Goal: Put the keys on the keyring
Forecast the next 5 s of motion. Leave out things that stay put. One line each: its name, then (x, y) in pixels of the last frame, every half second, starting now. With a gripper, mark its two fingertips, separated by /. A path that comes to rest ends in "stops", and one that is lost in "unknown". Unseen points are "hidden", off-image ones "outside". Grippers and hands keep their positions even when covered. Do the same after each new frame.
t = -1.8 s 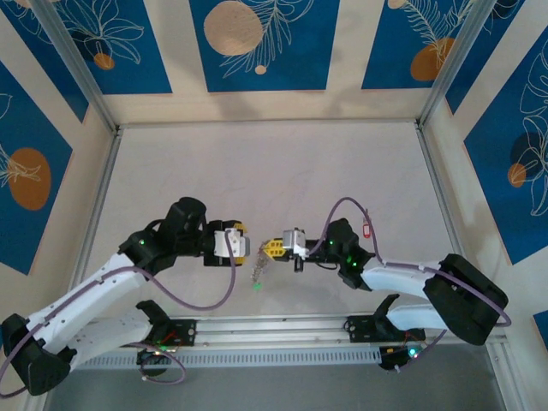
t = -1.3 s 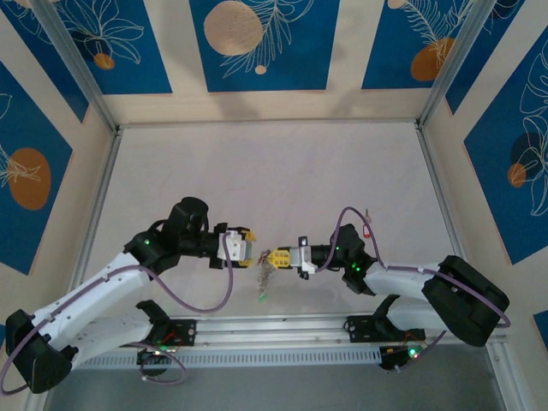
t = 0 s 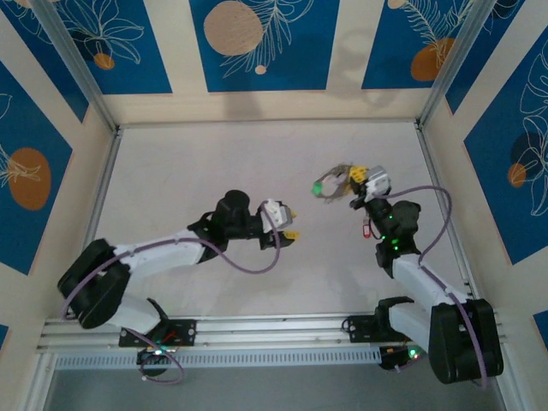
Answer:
large metal keyring with tagged keys: (335, 182) (380, 164) (394, 156) (402, 151) (391, 155) (357, 160) (335, 180) (330, 184) stops
key with red tag: (366, 224) (366, 224) (366, 224) hidden hidden hidden (259, 248) stops
robot's left gripper: (295, 217)/(299, 234) (347, 213)/(351, 226) (372, 214)/(381, 227) (360, 215)/(366, 223) (339, 223)/(341, 227) (282, 234)/(285, 238) (237, 236)/(244, 240) (247, 244)/(256, 246) (252, 243)/(260, 245) stops
robot's right gripper: (354, 167)/(354, 167) (405, 150)/(405, 150) (419, 142)/(420, 142) (424, 138)/(425, 138) (419, 139)/(419, 139) (373, 145)/(374, 145) (348, 162)/(348, 162) (341, 168)/(341, 167) stops

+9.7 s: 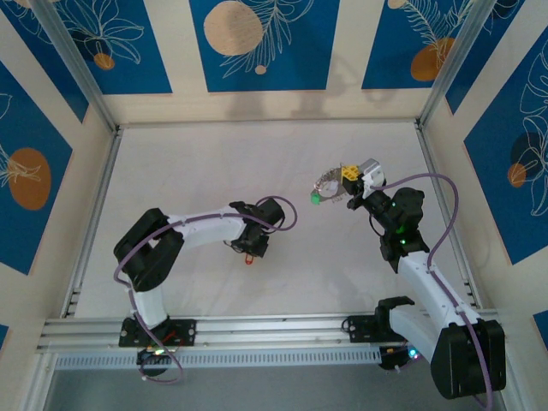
large metal keyring with tagged keys: (330, 186) (316, 203) (302, 219) (288, 238) (276, 258) (271, 263) (271, 262) (272, 266) (271, 263) (272, 255) (270, 253)
key with red tag: (251, 254) hidden hidden hidden (259, 251) (260, 250) (261, 251) (263, 254) (263, 253) (263, 248) (263, 245)
robot's left gripper: (250, 248)/(253, 249) (251, 247)/(251, 247) (249, 223)/(249, 223) (250, 222)/(250, 222) (255, 241)/(255, 241) (259, 244)/(259, 244) (262, 248)/(262, 248) (262, 250)/(262, 250) (262, 249)/(262, 249) (263, 244)/(263, 246) (262, 240)/(262, 245)
robot's right gripper: (344, 167)/(344, 167) (343, 168)/(343, 168) (324, 185)/(324, 184) (285, 237)/(285, 237) (278, 250)/(278, 249) (273, 252)/(273, 252) (270, 251)/(270, 250) (270, 251)/(270, 250) (270, 245)/(270, 244) (270, 241)/(270, 241) (269, 237)/(269, 237)

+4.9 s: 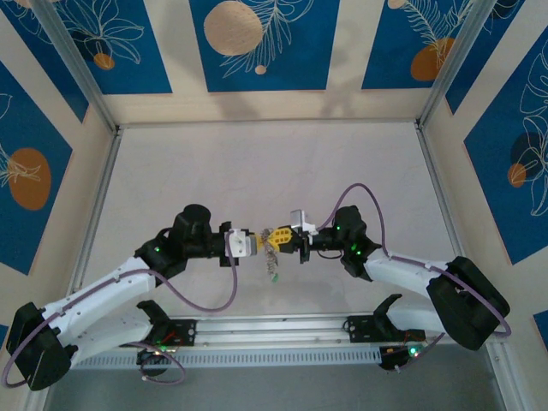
large metal keyring with tagged keys: (271, 252) (269, 256) (269, 254) (264, 254) (262, 254) (261, 253) (259, 254) (255, 258) stops
key with red tag: (263, 245) (264, 244) (263, 244) (261, 246) (259, 244) (257, 242) (254, 242) (252, 243) hidden hidden hidden
robot's left gripper: (262, 243)/(262, 244) (263, 234)/(264, 245) (261, 230)/(263, 240) (255, 237)/(256, 249) (251, 225)/(252, 233) (254, 231)/(255, 241) (256, 233)/(256, 237) (250, 239)/(250, 239) (250, 243)/(250, 243) (249, 242)/(249, 242) (250, 232)/(251, 238)
robot's right gripper: (269, 238)/(269, 238) (268, 237)/(268, 237) (268, 237)/(268, 236) (267, 237)/(267, 237) (264, 237)/(264, 236) (262, 236)/(262, 235) (260, 236)/(260, 235) (256, 240)/(256, 238) (255, 243)/(255, 239) (253, 242)/(253, 241) (257, 237)/(258, 237)

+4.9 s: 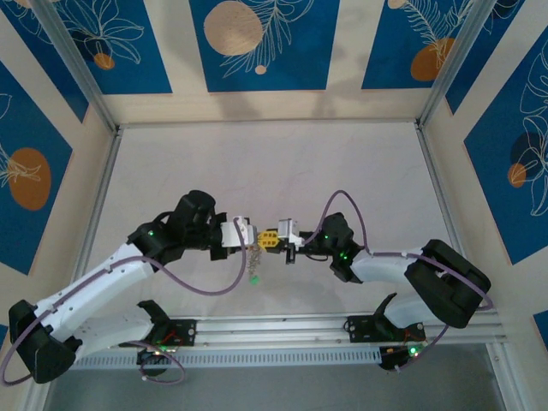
robot's left gripper: (249, 234)/(250, 240) (254, 235)/(255, 235) (250, 238)/(250, 238) (248, 239)/(248, 239) (246, 234)/(246, 238) (249, 235)/(250, 242) (250, 236)/(250, 236) (250, 234)/(251, 240) (253, 236)/(254, 237) (248, 237)/(248, 237) (245, 244)/(245, 244)

